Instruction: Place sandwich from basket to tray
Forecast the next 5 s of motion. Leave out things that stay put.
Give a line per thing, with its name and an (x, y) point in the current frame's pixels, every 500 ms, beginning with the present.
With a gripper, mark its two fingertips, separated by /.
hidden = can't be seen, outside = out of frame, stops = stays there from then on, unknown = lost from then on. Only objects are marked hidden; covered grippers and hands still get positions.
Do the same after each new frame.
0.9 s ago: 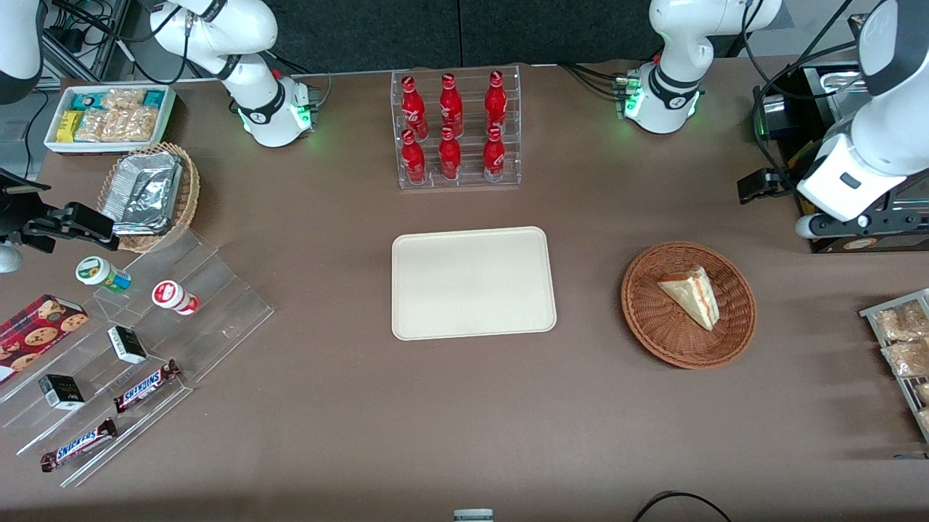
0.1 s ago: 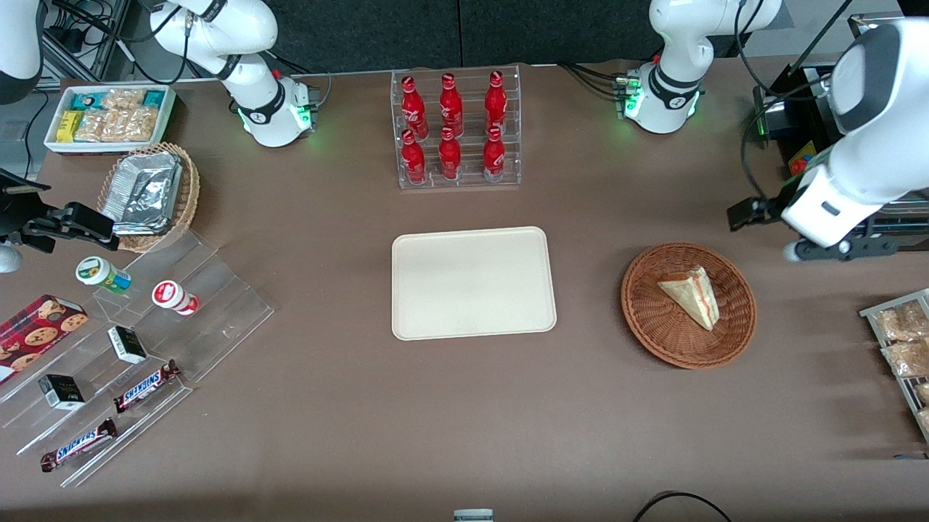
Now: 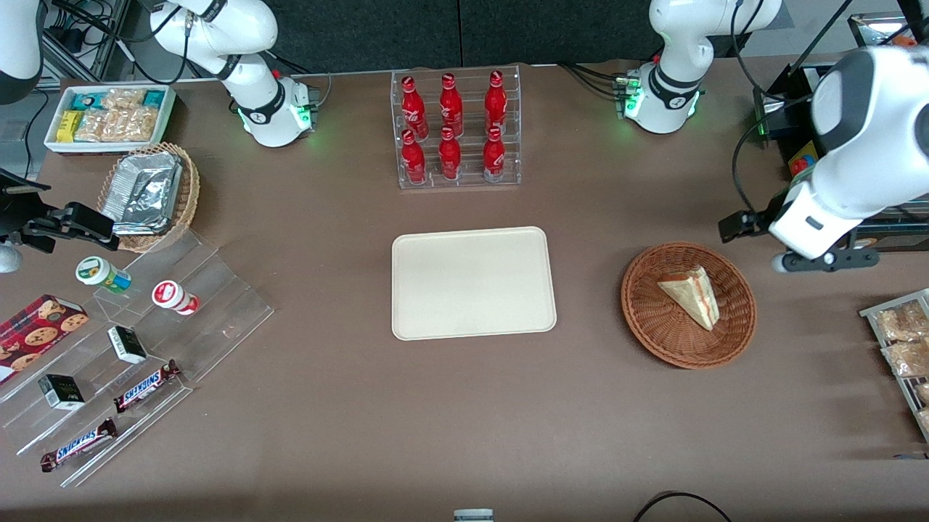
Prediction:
triangular sandwich: (692, 296) (692, 296) (692, 296) (692, 296) (692, 296) (694, 294) (654, 286) (572, 285) (515, 287) (481, 287) (479, 288)
gripper: (726, 237)/(777, 233) (705, 272)/(745, 257) (696, 292)/(728, 270) (684, 296)/(713, 274) (686, 293)/(700, 281) (691, 285)/(698, 280) (665, 274)/(671, 271) (567, 265)/(574, 263) (499, 265)/(506, 265) (482, 270)/(488, 270) (479, 275)/(485, 275)

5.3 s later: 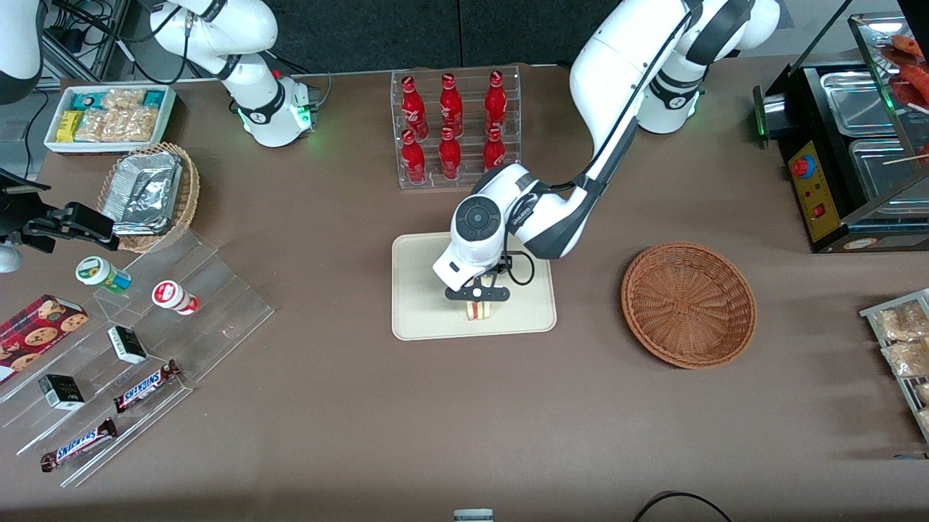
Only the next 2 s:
gripper: (469, 273)/(488, 273) (457, 274)/(495, 275) (501, 278)/(543, 283) (592, 296)/(639, 299) (678, 282)/(728, 286)

